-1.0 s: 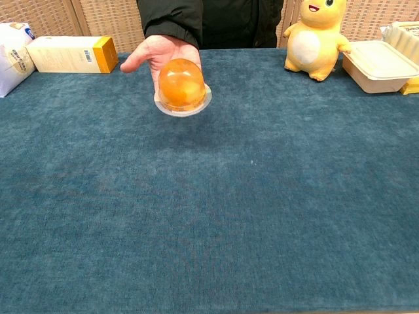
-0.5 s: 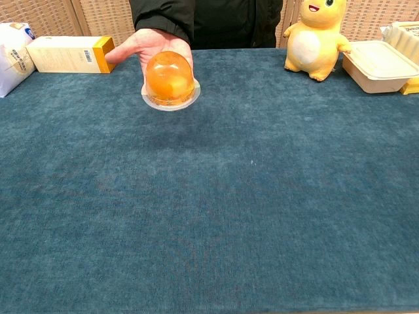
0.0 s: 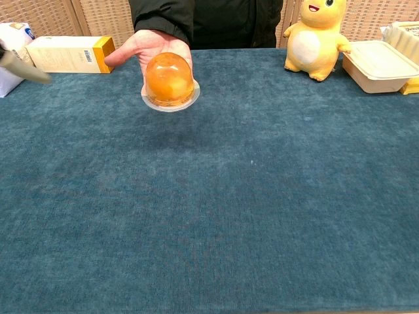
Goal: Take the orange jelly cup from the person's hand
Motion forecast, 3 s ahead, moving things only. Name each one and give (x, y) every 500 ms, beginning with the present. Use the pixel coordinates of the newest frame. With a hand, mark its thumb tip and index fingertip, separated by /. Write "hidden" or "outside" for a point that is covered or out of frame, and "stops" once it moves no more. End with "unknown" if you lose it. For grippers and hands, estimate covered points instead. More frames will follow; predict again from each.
orange jelly cup: (170, 82) (173, 78) (170, 78) (168, 71) (138, 46) (84, 58) (69, 106)
human hand: (106, 62)/(150, 100) (109, 60)/(153, 97) (106, 61)/(151, 97) (104, 63)/(150, 93) (107, 65)/(158, 91) (114, 70)/(166, 96) (115, 71)/(166, 94)
five-fingered robot hand: (50, 80)/(56, 0) (156, 107)/(187, 32) (164, 97)/(191, 33) (170, 84)/(186, 39) (138, 57)/(151, 22) (81, 69)/(96, 35) (69, 116)/(83, 88)

